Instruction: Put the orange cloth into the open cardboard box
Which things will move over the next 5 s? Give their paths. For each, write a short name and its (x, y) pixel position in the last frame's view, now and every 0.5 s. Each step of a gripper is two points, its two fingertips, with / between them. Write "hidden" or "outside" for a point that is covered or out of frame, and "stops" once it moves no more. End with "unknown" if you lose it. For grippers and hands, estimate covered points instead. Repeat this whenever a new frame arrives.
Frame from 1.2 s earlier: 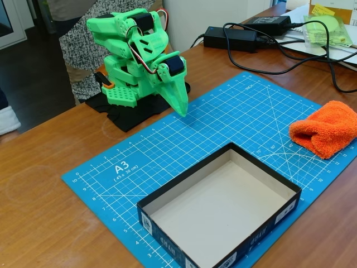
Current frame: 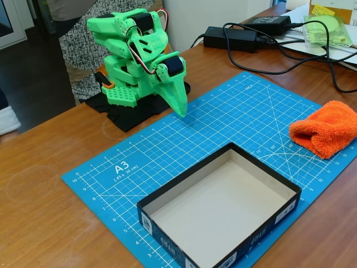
orange cloth: (327, 129) (327, 129) (327, 129) (327, 129) (327, 129) (326, 128) (326, 128) (331, 126) (333, 125) (330, 122) (299, 122)
gripper: (184, 116)/(184, 116) (184, 116)/(184, 116) (198, 75)/(198, 75) (264, 103)/(289, 103) (295, 120)/(334, 122) (290, 142)/(328, 148) (289, 144)/(289, 144) (293, 137)/(318, 140) (309, 109)/(341, 106) (307, 133)/(326, 133) (303, 114)/(304, 114)

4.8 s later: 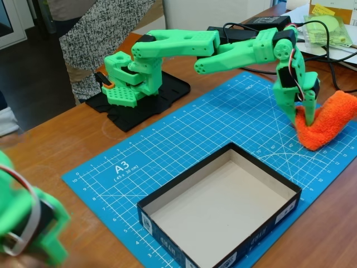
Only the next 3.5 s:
orange cloth: (327, 121) (267, 123) (207, 164) (200, 197) (195, 195) stops
gripper: (305, 129)/(306, 129) (278, 87)/(278, 87) (179, 141)/(179, 141) (200, 158)/(213, 166) (210, 56)/(222, 42) (180, 82)/(186, 68) (178, 122)/(182, 120) (177, 121)/(177, 121)

